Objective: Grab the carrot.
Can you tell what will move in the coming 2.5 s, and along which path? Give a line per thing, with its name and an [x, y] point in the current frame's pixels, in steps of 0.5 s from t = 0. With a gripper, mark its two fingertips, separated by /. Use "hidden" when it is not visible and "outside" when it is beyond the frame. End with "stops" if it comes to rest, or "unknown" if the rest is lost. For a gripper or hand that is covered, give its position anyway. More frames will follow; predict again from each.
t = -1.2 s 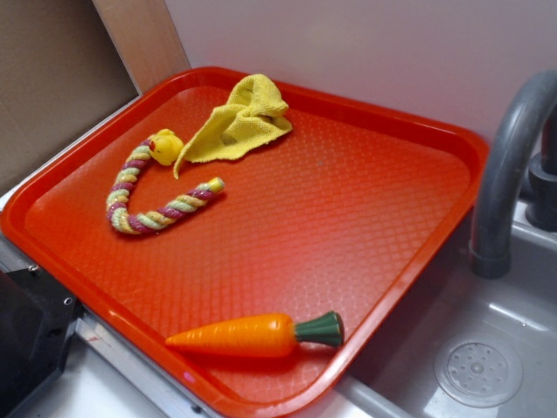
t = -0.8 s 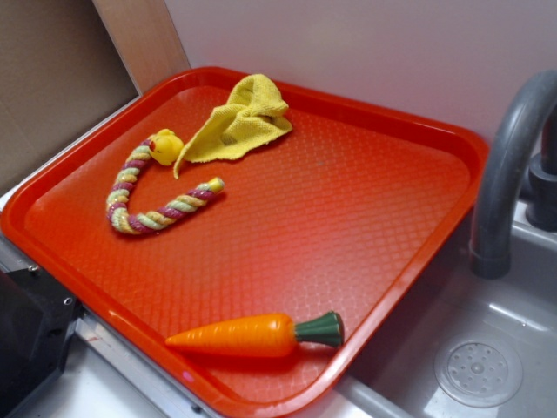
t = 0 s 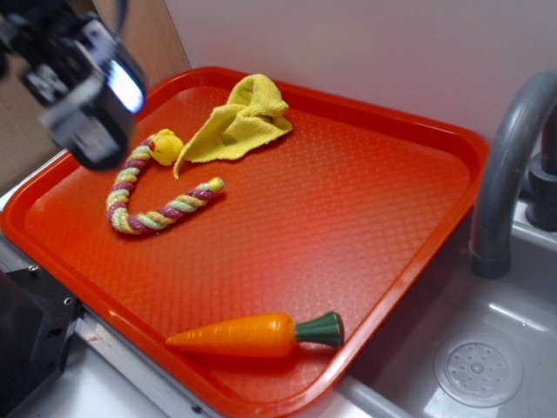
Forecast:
orange toy carrot with green stem: [258, 335] [258, 335] [258, 335] [258, 332] [260, 327] [245, 311]
robot's right gripper: [147, 108]/[133, 145] [223, 212]/[217, 285] [240, 255]/[241, 333] [246, 283]/[249, 359] [261, 305]/[263, 379] [256, 314]/[258, 369]

